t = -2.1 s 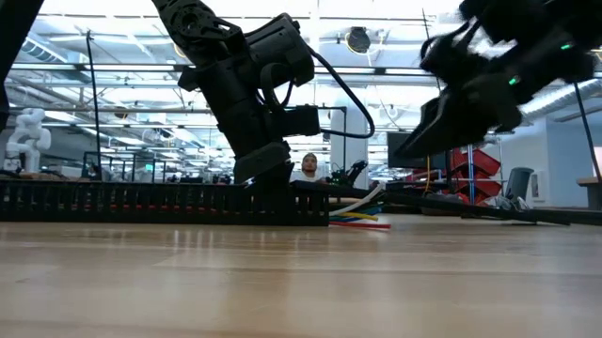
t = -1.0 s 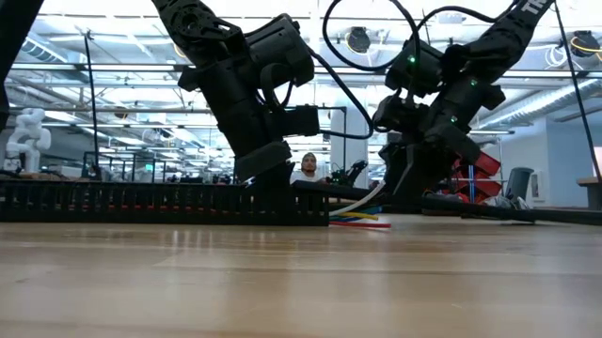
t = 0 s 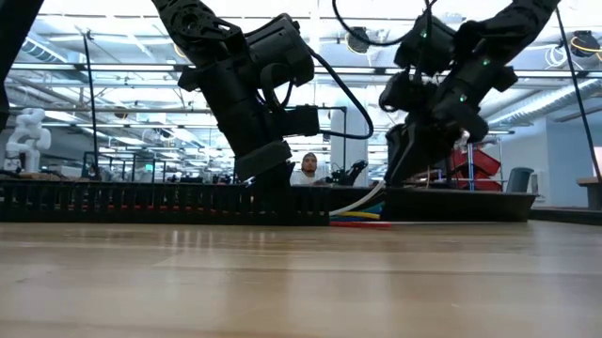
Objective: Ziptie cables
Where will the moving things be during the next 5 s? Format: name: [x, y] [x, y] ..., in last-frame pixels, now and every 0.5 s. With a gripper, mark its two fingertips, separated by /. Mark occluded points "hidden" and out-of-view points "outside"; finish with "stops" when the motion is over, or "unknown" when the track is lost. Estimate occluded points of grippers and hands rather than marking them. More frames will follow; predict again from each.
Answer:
long black duct cover: [431, 204] [442, 208] [451, 210] [457, 215] [455, 211] [454, 210] [455, 200] [455, 187] [449, 170] [449, 180] [450, 186]
robot's left gripper: [292, 220]/[294, 230] [292, 220]/[294, 230] [292, 203]/[286, 224] [291, 202]/[285, 223] [291, 202]/[285, 223] [291, 202]/[286, 223] [286, 214]/[287, 228] [286, 221]/[286, 232] stops
robot's right gripper: [390, 182]/[384, 182] [396, 170]/[390, 172] [398, 174]/[384, 189] [382, 201]/[374, 210] [380, 197]/[371, 207] [378, 208]/[372, 215] [387, 212]/[381, 218] [403, 187]/[392, 189] [392, 171]/[380, 171] [387, 188]/[376, 187] [382, 186]/[373, 186]

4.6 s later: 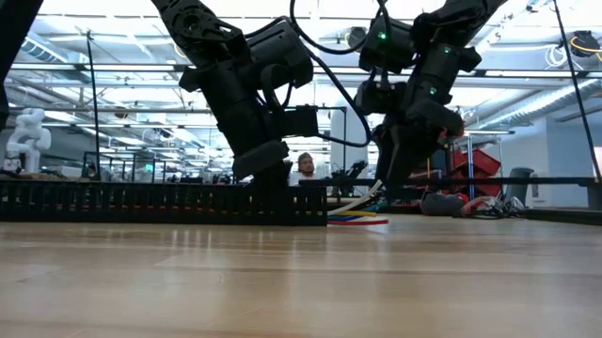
long black duct cover: [450, 182] [450, 187] [450, 186] [451, 181] [453, 173] [450, 174] [450, 184] [449, 192] [449, 201] stops
robot's left gripper: [290, 221]/[291, 231] [290, 221]/[292, 231] [290, 221]/[292, 230] [297, 194]/[299, 205] [308, 190]/[313, 199] [293, 204]/[299, 212] stops
robot's right gripper: [386, 187]/[376, 187] [383, 189]/[374, 190] [382, 188]/[373, 189] [385, 180]/[375, 182] [391, 173]/[381, 175] [384, 174]/[375, 176] [384, 185]/[375, 185] [383, 196]/[374, 194] [382, 195]/[371, 193] [380, 184]/[369, 184] [353, 167]/[349, 168]

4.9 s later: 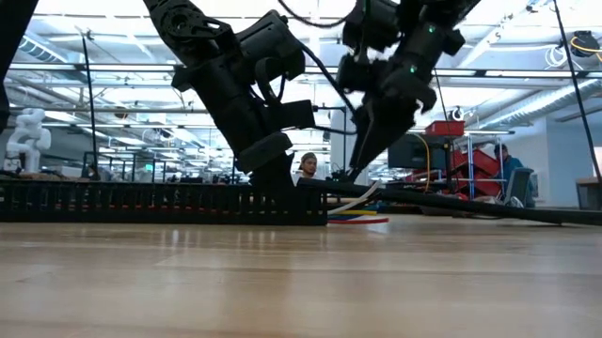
black zip tie: [93, 120] [93, 120] [93, 120] [93, 120] [92, 120] [96, 120] [107, 125] [97, 122] [89, 120] stops
robot's left gripper: [293, 208]/[297, 215] [292, 208]/[296, 215] [292, 209]/[296, 216] [292, 209]/[296, 216] [292, 209]/[296, 216] [295, 205]/[297, 213] [292, 212]/[285, 220] [294, 205]/[287, 212] [293, 186]/[286, 193] [268, 182]/[262, 186] [273, 189]/[267, 191]
robot's right gripper: [358, 161]/[351, 164] [351, 158]/[351, 158] [337, 145]/[337, 145] [315, 168]/[315, 168] [297, 185]/[297, 185] [303, 193]/[303, 193] [306, 197]/[306, 197] [308, 199]/[308, 199] stops

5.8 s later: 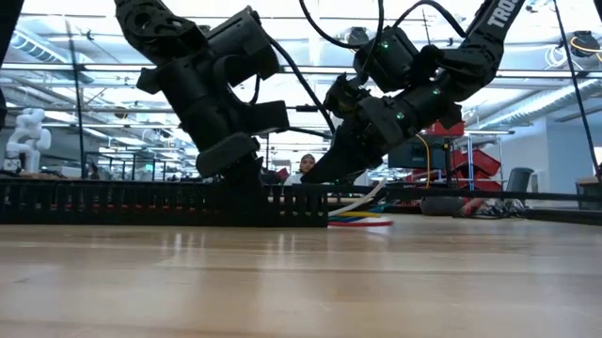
long black duct cover: [448, 193] [393, 189] [400, 189] [410, 189] [425, 193] [434, 195] stops
black zip tie: [80, 116] [76, 115] [78, 115] [81, 115] [83, 115] [85, 117] [86, 117] [88, 117] [92, 117] [98, 119] [105, 120]
robot's left gripper: [270, 221]/[271, 228] [270, 223]/[271, 230] [271, 222]/[272, 229] [272, 221]/[274, 228] [272, 222]/[273, 229] [271, 222]/[272, 229] [271, 224]/[270, 231] [278, 220]/[279, 226] [281, 218]/[283, 223] [284, 216]/[287, 220] [287, 215]/[290, 218]
robot's right gripper: [309, 200]/[309, 200] [272, 200]/[272, 200] [273, 196]/[273, 196] [276, 183]/[276, 183] [277, 173]/[277, 173] [282, 149]/[282, 149] [345, 140]/[345, 140] [397, 164]/[397, 164] [418, 163]/[418, 163] [395, 152]/[395, 152] [374, 155]/[374, 155]

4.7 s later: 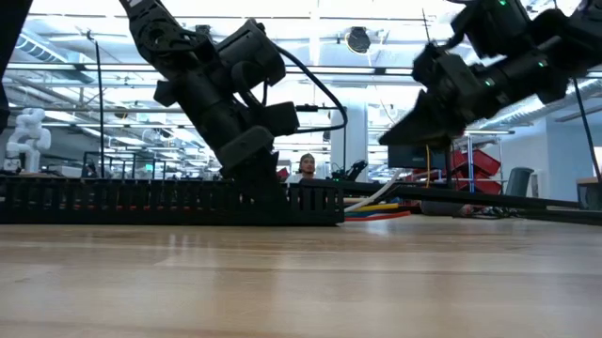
black slotted cable duct: [171, 203] [171, 203] [171, 203] [174, 203] [184, 198] [184, 199] [189, 203] stops
long black duct cover: [438, 194] [438, 194] [440, 195] [445, 195] [445, 184] [445, 186] [448, 195] stops
bundle of coloured wires: [206, 208] [205, 209] [205, 210] [208, 210] [219, 204] [219, 205] [224, 210] stops
black zip tie: [102, 120] [107, 120] [113, 121] [119, 123] [126, 120] [126, 120] [131, 123] stops
robot's left gripper: [286, 216]/[289, 218] [287, 214]/[289, 218] [287, 214]/[290, 218] [292, 211]/[293, 217] [302, 202]/[305, 206] [302, 204]/[306, 208] [308, 213]/[313, 217] [309, 212]/[314, 216] [310, 209]/[317, 213] [311, 192]/[316, 198] [273, 207]/[275, 220]
robot's right gripper: [379, 142]/[379, 142] [374, 165]/[374, 165] [370, 166]/[370, 166] [371, 163]/[371, 163] [353, 140]/[353, 140] [355, 163]/[355, 163] [349, 174]/[349, 174] [334, 190]/[334, 190] [327, 200]/[327, 200] stops

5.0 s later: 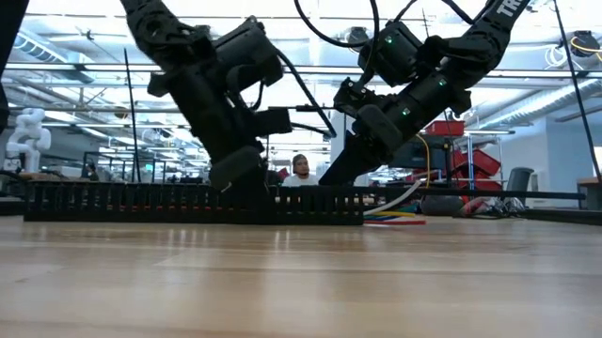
long black duct cover: [448, 192] [448, 192] [438, 193] [431, 192] [429, 192] [432, 192] [435, 191] [430, 191] [428, 193] stops
robot's left gripper: [273, 207]/[275, 220] [281, 207]/[285, 216] [283, 206]/[287, 215] [281, 208]/[284, 218] [283, 206]/[286, 214] [296, 188]/[299, 193] [298, 200]/[304, 206] [294, 208]/[298, 214] [293, 209]/[297, 215] [291, 207]/[297, 216] [275, 207]/[281, 218]
robot's right gripper: [327, 201]/[327, 201] [320, 205]/[320, 205] [309, 179]/[309, 179] [321, 186]/[321, 186] [310, 194]/[310, 194] [313, 197]/[313, 197] [313, 197]/[313, 197] [304, 184]/[304, 184] [327, 167]/[327, 167] [319, 190]/[319, 190] [319, 191]/[319, 191]

